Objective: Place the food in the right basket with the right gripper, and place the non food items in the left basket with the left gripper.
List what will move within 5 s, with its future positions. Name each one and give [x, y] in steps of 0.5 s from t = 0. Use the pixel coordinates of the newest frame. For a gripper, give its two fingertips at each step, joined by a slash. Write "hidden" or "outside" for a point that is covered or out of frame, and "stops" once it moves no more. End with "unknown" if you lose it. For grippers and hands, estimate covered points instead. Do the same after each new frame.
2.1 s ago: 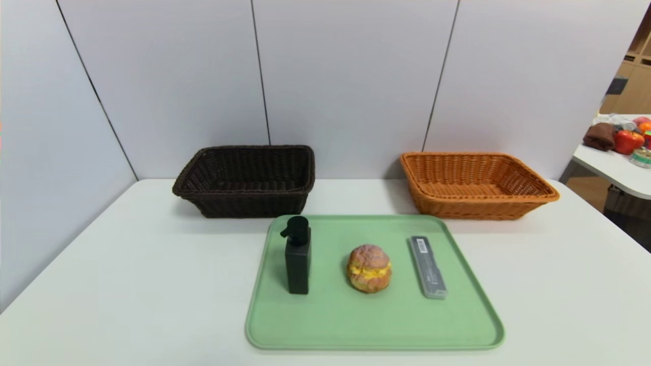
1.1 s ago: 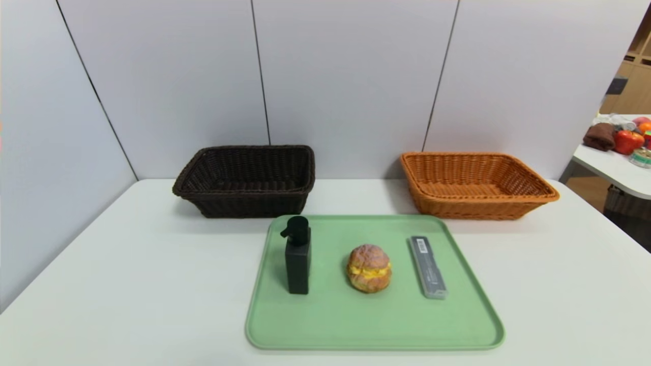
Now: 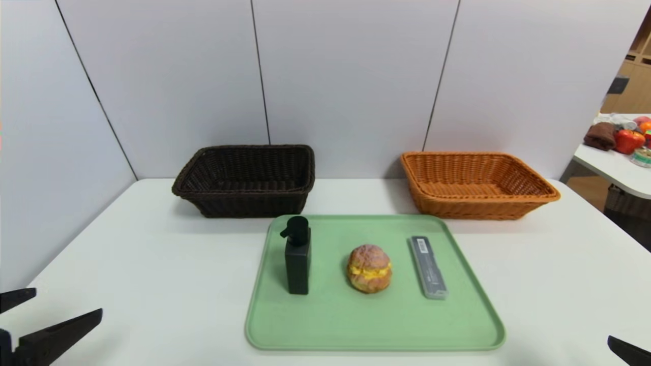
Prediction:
left gripper: [37, 291]/[103, 310] [105, 276]/[162, 303] [174, 262]/[221, 296] [239, 247]/[277, 287] [245, 233]/[286, 268] [255, 237]/[296, 276] [271, 243]/[312, 282] [278, 235]/[323, 264] [277, 231]/[322, 257] [278, 236]/[313, 254] [276, 238]/[299, 248]
right gripper: [608, 339]/[650, 317] [582, 330]/[625, 310] [556, 321]/[600, 302] [531, 313]/[576, 295] [529, 311]/[574, 293] stops

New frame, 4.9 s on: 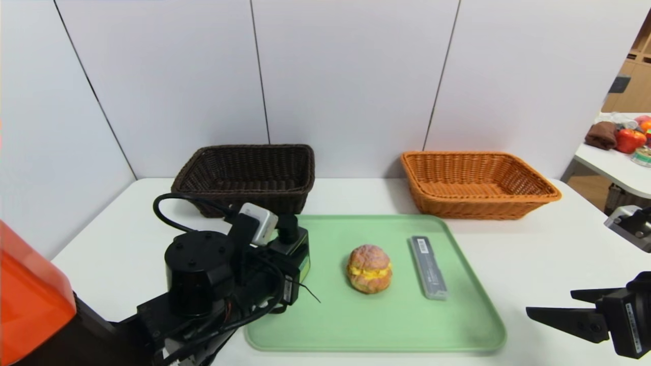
black pump bottle: [291, 254] [270, 213] [250, 172] [236, 148] [238, 158] [240, 165] stops
left gripper: [279, 243]/[302, 253] [258, 205]/[282, 214] [238, 167]/[261, 175] [225, 145]/[248, 151] [228, 155]/[249, 160] [229, 161]/[251, 167] [228, 163]/[254, 169] [225, 163]/[256, 169] [217, 154]/[254, 162] [204, 151]/[243, 160] [177, 167]/[220, 180]

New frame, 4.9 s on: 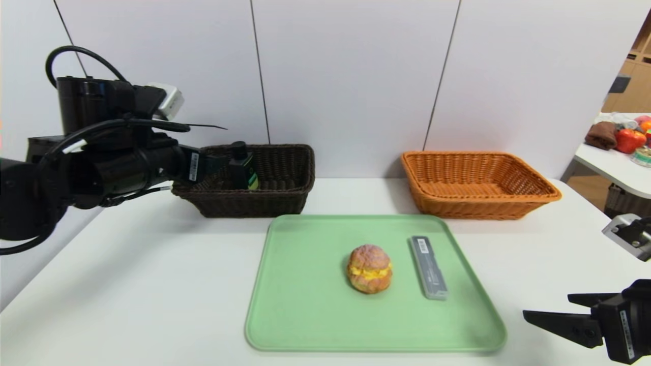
cream puff bun: [369, 268] [369, 268] [369, 268] [369, 268] [369, 268] [369, 268] [369, 268] [368, 268] [382, 235] [402, 193] [421, 152]
left gripper: [189, 150]/[229, 161] [143, 212]/[196, 234] [147, 254]/[191, 290] [151, 274]/[192, 318] [153, 273]/[192, 318] [153, 273]/[193, 317] [153, 272]/[193, 317] [153, 272]/[192, 317] [152, 271]/[192, 316] stops
right gripper: [523, 312]/[568, 297] [514, 291]/[557, 272] [458, 263]/[496, 239] [401, 240]/[436, 216] [362, 238]/[398, 213] [347, 259]/[378, 236] [344, 272]/[374, 246] [344, 286]/[373, 254] [362, 251]/[389, 224] [385, 204]/[409, 184] [408, 158]/[430, 144]

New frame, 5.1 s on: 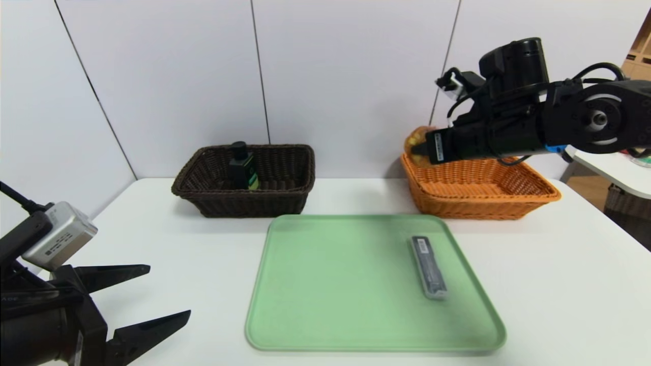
cream puff bun: [423, 146] [466, 147] [483, 169] [478, 179] [472, 182] stops
left gripper: [151, 267]/[190, 312] [151, 267]/[190, 312] [151, 268]/[190, 312] [151, 269]/[191, 313] [150, 267]/[191, 311] [150, 267]/[191, 310] [163, 256]/[203, 297] [175, 245]/[215, 284] [187, 238]/[227, 276] [205, 239]/[244, 276] [240, 240]/[279, 271]
right gripper: [411, 151]/[432, 138] [455, 150]/[473, 140] [468, 170]/[489, 161] [462, 179]/[485, 170] [458, 179]/[487, 165] [463, 171]/[491, 156] [491, 175]/[523, 161] [520, 179]/[554, 166] [548, 195]/[588, 184] [564, 232]/[616, 221] [563, 260]/[622, 247]

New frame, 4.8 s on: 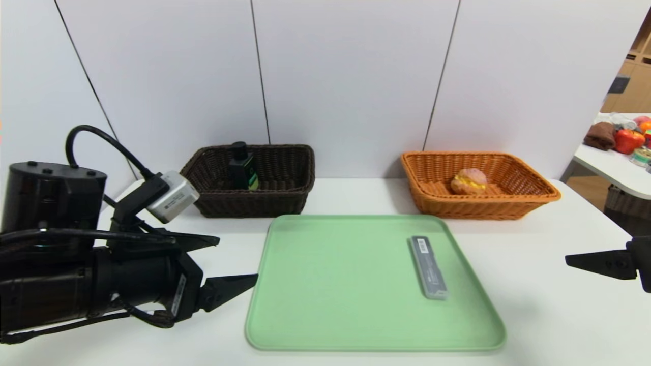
left gripper: [220, 240]/[258, 276] [270, 241]/[310, 265] [321, 241]/[362, 255] [370, 242]/[412, 245] [397, 248]/[440, 251] [407, 260]/[451, 264] [411, 271]/[455, 275] [415, 277]/[458, 281] [415, 277]/[456, 280] [412, 272]/[452, 276] [417, 272]/[444, 272]
right gripper: [566, 258]/[626, 244] [558, 263]/[617, 252] [550, 268]/[608, 261] [543, 273]/[600, 269] [541, 279]/[598, 276] [539, 284]/[595, 280] [539, 288]/[594, 284] [540, 293]/[595, 288] [541, 296]/[596, 291] stops

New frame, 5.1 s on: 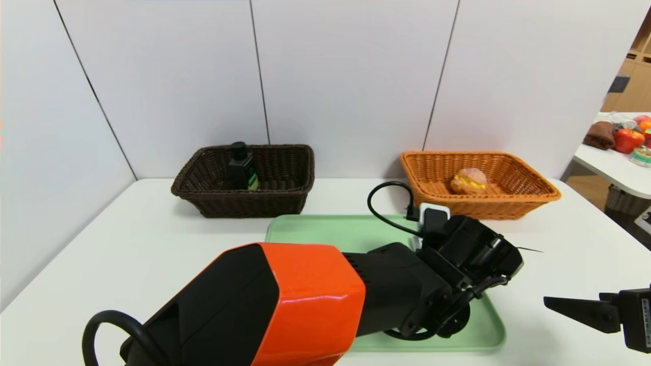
flat grey plastic case: [428, 266] [428, 266] [428, 266] [427, 265] [423, 255] [400, 216] [332, 181] [272, 165] [268, 170] stops
left gripper: [418, 271]/[442, 271] [419, 272]/[441, 271] [419, 272]/[440, 271] [418, 271]/[439, 270] [414, 261]/[436, 260] [390, 222]/[412, 221] [322, 186]/[344, 186] [262, 169]/[283, 169] [258, 172]/[278, 173] stops

